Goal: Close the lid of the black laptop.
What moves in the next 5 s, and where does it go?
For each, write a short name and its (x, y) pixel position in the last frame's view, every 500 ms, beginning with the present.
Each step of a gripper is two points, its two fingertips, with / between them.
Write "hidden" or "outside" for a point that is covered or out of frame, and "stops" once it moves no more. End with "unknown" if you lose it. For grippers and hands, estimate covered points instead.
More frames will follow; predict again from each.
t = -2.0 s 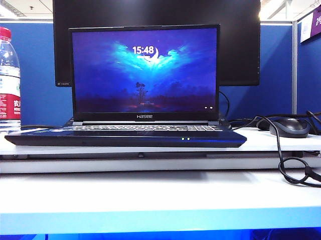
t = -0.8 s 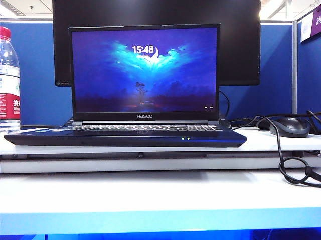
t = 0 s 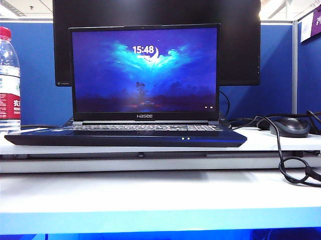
black laptop: (140, 91) (140, 91) (140, 91) (140, 91) (140, 90) (136, 89) (128, 89) (126, 90) (124, 95) stops
robot's left gripper: outside (86, 104)/(91, 100) (106, 108)/(111, 106) (106, 153)/(111, 151) (108, 147)/(113, 147) (110, 146)/(115, 146) (108, 149)/(113, 148) (108, 149)/(113, 148) (108, 149)/(113, 148) (123, 145)/(127, 142) outside
robot's right gripper: outside outside (219, 42)/(219, 43) (214, 45)/(214, 45) (212, 44)/(212, 44) (202, 45)/(202, 45) (187, 53)/(187, 53) (190, 60)/(190, 60) (182, 65)/(182, 65) (179, 64)/(179, 64) (179, 64)/(179, 64)

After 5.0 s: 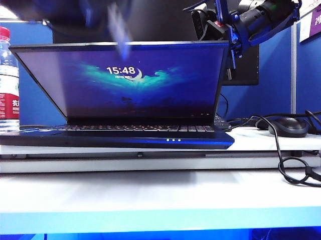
black laptop: (124, 97) (124, 97) (124, 97) (124, 98) (123, 105) (121, 117) (119, 136) stops
robot's left gripper: outside outside (74, 11)/(75, 12) (103, 65)/(104, 65) (100, 82)/(101, 82) (95, 92)/(96, 93) (86, 109)/(87, 109) (102, 53)/(102, 53) outside stops
robot's right gripper: (179, 64)/(179, 64) (179, 64)/(179, 64) (179, 64)/(179, 64) (179, 64)/(179, 64) (181, 66)/(181, 66) (187, 75)/(187, 75) (192, 86)/(192, 86) (193, 36)/(193, 36) outside outside outside

